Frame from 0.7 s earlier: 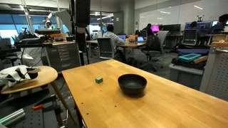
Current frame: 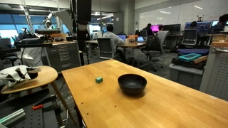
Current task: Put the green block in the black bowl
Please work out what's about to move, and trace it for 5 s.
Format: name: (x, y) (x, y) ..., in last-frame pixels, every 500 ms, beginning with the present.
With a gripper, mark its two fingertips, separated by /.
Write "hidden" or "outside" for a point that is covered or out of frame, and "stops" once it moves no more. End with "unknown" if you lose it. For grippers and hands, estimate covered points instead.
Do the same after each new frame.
green block: (99, 80) (99, 80) (99, 80) (99, 80) (99, 80) (99, 80) (99, 80) (100, 80) (100, 80) (103, 76) (109, 67)
gripper: (81, 40)/(76, 34) (82, 43)/(77, 36) (86, 57)/(81, 49) (86, 66)/(79, 61) (87, 71)/(79, 68) (92, 76)/(83, 73) (98, 78)/(89, 75) (101, 81)/(93, 79) (102, 81)/(98, 80) (107, 77)/(103, 76) (112, 67)/(108, 66)

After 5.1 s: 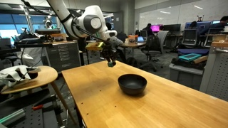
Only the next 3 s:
green block: (111, 64) (122, 63) (128, 71) (134, 79) (134, 85) stops
gripper: (115, 64)/(111, 64) (126, 64)/(122, 63) (133, 73)/(129, 71) (138, 80)/(134, 77) (142, 82)/(135, 76) (143, 78)/(136, 72) (139, 70)/(132, 65)

